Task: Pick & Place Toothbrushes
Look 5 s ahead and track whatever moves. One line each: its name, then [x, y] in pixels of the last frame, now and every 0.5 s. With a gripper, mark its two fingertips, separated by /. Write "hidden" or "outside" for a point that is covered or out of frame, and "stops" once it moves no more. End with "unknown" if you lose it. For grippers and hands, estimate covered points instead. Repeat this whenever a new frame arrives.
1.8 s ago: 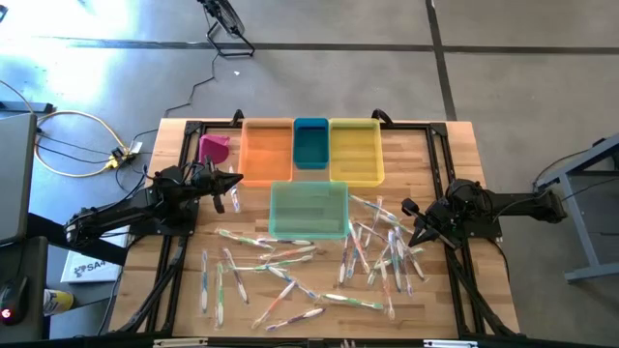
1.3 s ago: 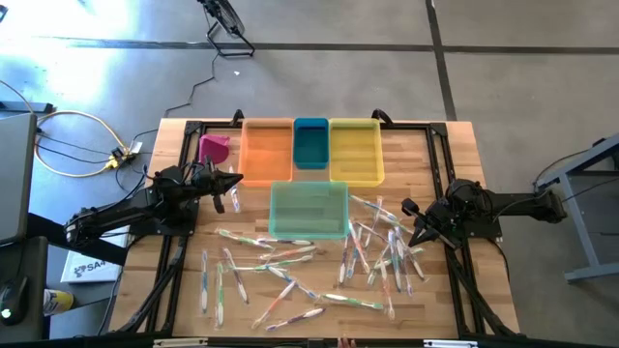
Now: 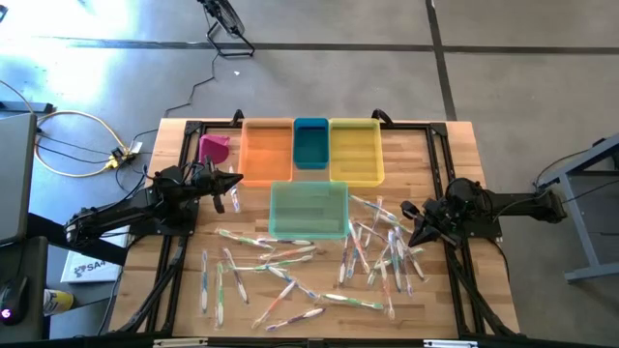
robot's right gripper: [409, 245]/[409, 245] [409, 245]/[409, 245] [406, 241]/[406, 241] [403, 236]/[402, 236] [399, 230]/[399, 230] [397, 224]/[397, 224] [391, 192]/[391, 192] [386, 186]/[386, 186] [373, 182]/[373, 182] stops

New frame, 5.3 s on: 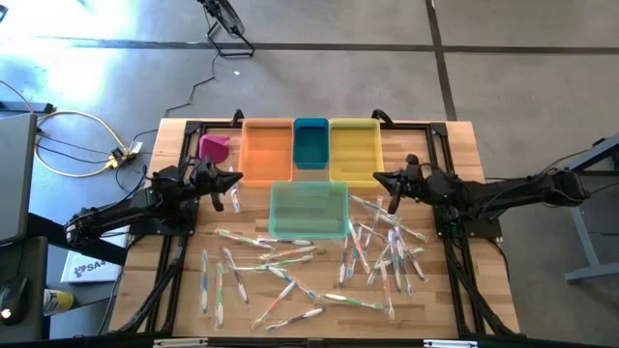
wrapped toothbrush: [373, 207] [373, 207] [373, 207] [373, 207] [373, 207] [373, 207] [373, 207] [373, 207] [373, 206] [374, 205] [370, 189]
robot's right gripper: [373, 174]/[373, 174] [364, 180]/[364, 180] [363, 186]/[363, 186] [362, 188]/[365, 184] [364, 200]/[368, 192] [366, 205]/[369, 199] [368, 210]/[371, 204] [368, 210]/[372, 204] [369, 206]/[370, 205] [370, 203]/[370, 203] [371, 190]/[372, 190]

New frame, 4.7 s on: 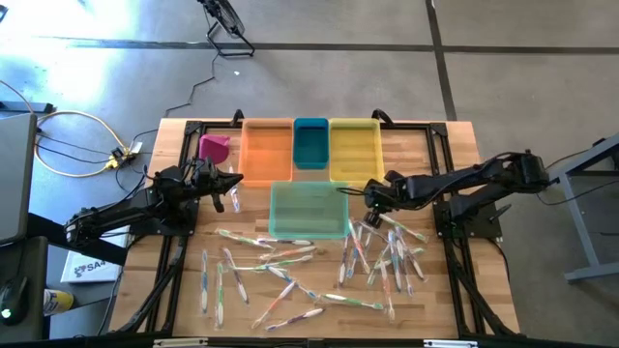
wrapped toothbrush: [374, 204] [366, 181] [356, 169] [346, 167] [340, 168] [335, 169] [314, 175] [298, 183] [302, 190] [305, 198] [309, 205]
robot's right gripper: [372, 200]/[372, 199] [367, 182]/[368, 182] [351, 168]/[351, 167] [340, 167]/[341, 166] [336, 166]/[336, 166] [334, 170]/[335, 169] [303, 176]/[303, 175] [299, 183]/[299, 182] [306, 188]/[306, 188] [302, 197]/[303, 197] [307, 209]/[307, 209]

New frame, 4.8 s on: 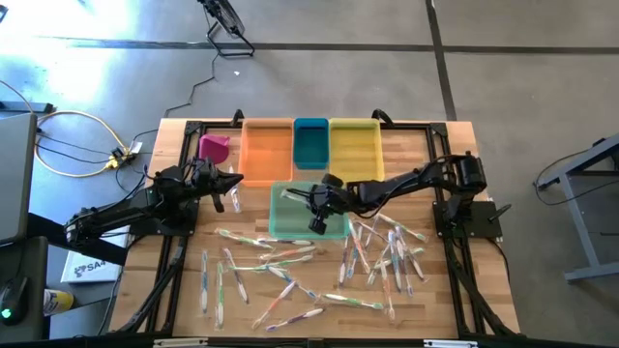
robot's right gripper: [307, 206]/[307, 205] [309, 211]/[310, 210] [312, 210]/[313, 207] [306, 211]/[307, 206] [304, 197]/[305, 194] [303, 198]/[304, 197] [304, 197]/[304, 197] [310, 201]/[310, 201] [313, 200]/[313, 200] [325, 196]/[325, 196] [340, 203]/[340, 202]

